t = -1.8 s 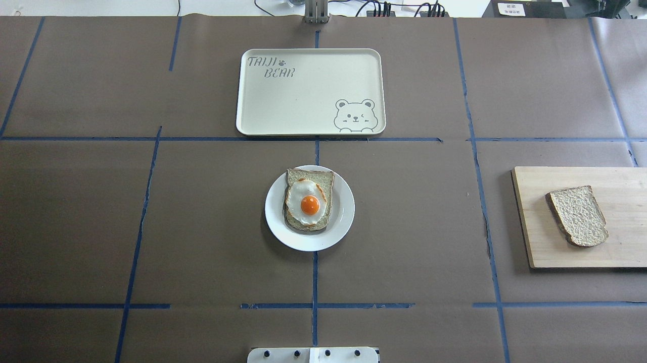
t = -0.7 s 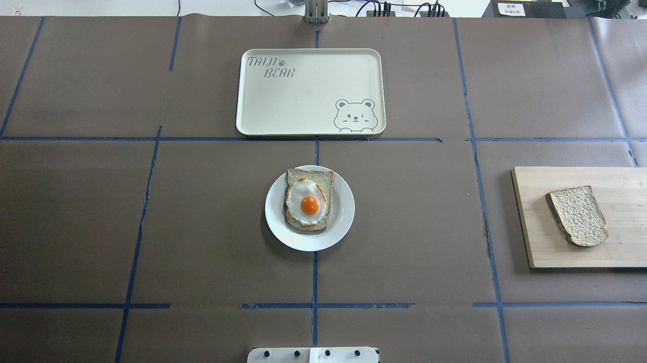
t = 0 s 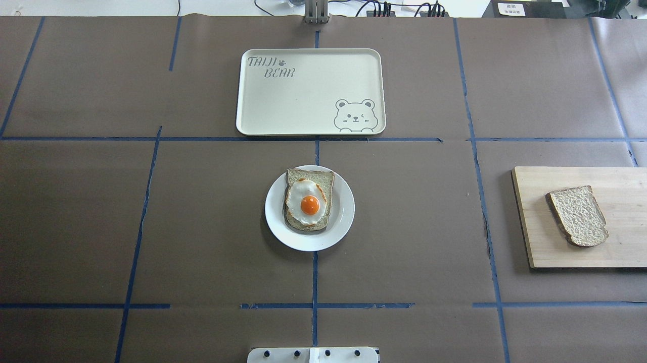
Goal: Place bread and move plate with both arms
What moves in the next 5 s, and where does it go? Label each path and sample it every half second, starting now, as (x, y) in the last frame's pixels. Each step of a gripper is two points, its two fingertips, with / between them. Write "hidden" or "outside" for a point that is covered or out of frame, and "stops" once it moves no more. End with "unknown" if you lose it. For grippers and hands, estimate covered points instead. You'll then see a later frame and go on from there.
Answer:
plain bread slice: (577, 216) (577, 216) (577, 216) (577, 216) (577, 216) (572, 218) (572, 219) (568, 216) (554, 197) (514, 176) (432, 163)
robot's right gripper: outside (618, 199)/outside (604, 217)/(631, 217) (601, 224)/(626, 224) (599, 226)/(622, 226) (606, 229)/(611, 228) (610, 230)/(611, 230) (608, 228)/(609, 228) (612, 212)/(612, 212) (563, 167)/(564, 167) (467, 129)/(467, 129)

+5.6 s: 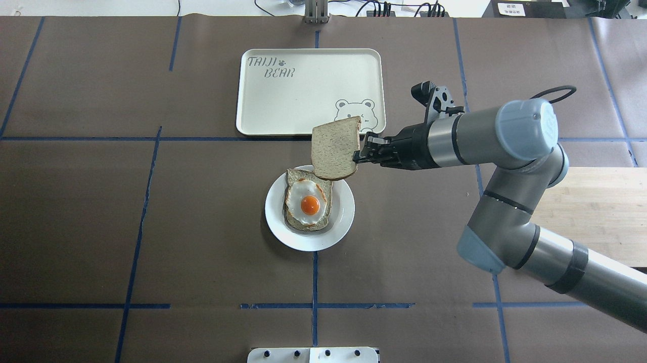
plain bread slice: (336, 148) (313, 183) (303, 204) (307, 209) stops
robot's left gripper: outside outside outside outside outside outside outside outside outside (56, 145)/(85, 140) (163, 176)/(189, 164)
robot's right gripper: (366, 135)/(367, 136) (327, 174)/(328, 175) (321, 198)/(321, 198) (327, 202)/(327, 202) (330, 198)/(336, 200) (342, 164)/(376, 177) (439, 115)/(479, 121) (587, 104)/(628, 98) outside outside outside

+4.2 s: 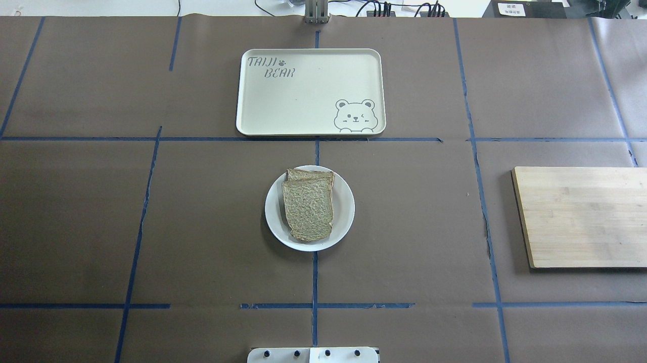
plain bread slice: (308, 210) (308, 210) (308, 210) (308, 210) (308, 210) (309, 209) (310, 209) (310, 209) (310, 209) (309, 208) (307, 187)
round white plate: (309, 208) (309, 208) (309, 208) (309, 208) (309, 208) (310, 207) (311, 207) (311, 207) (312, 207) (312, 206) (310, 187)
bread slice with fried egg: (308, 200) (308, 200) (308, 200) (308, 200) (308, 200) (309, 199) (310, 199) (310, 199) (310, 199) (311, 198) (308, 180)
robot's left gripper: outside/(18, 123) (98, 159)/(125, 151) (190, 185)/(214, 170) (245, 204)/(264, 190) (267, 226)/(287, 213) (280, 225)/(293, 218) (279, 223)/(289, 216) (279, 221)/(287, 216) (280, 221)/(285, 218) (283, 219)/(285, 218) (283, 201)/(284, 200)

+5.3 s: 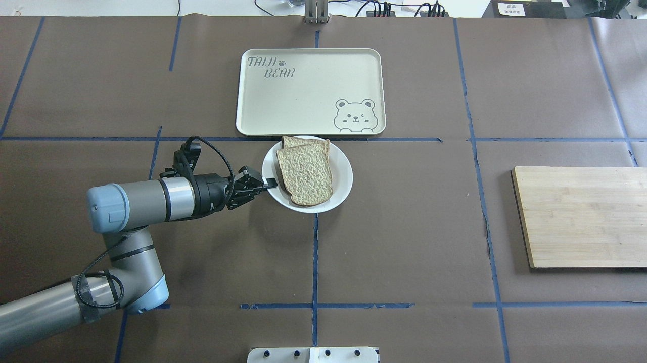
plain bread slice: (305, 174) (306, 115) (318, 70) (321, 64) (317, 68) (311, 73) (306, 78) stops
round white plate: (307, 174) (308, 117) (318, 74) (321, 68) (317, 71) (313, 75) (308, 79) stops
bread slice with fried egg: (305, 167) (304, 111) (313, 69) (316, 64) (312, 67) (308, 71) (304, 75) stops
robot's left gripper: (280, 180)/(280, 179) (285, 134)/(286, 133) (301, 92)/(302, 90) (307, 83)/(307, 82) (298, 89)/(299, 88) (284, 101)/(292, 86) (236, 93)/(253, 66) (162, 73)/(186, 52) (69, 72)/(98, 66) outside/(8, 69) outside

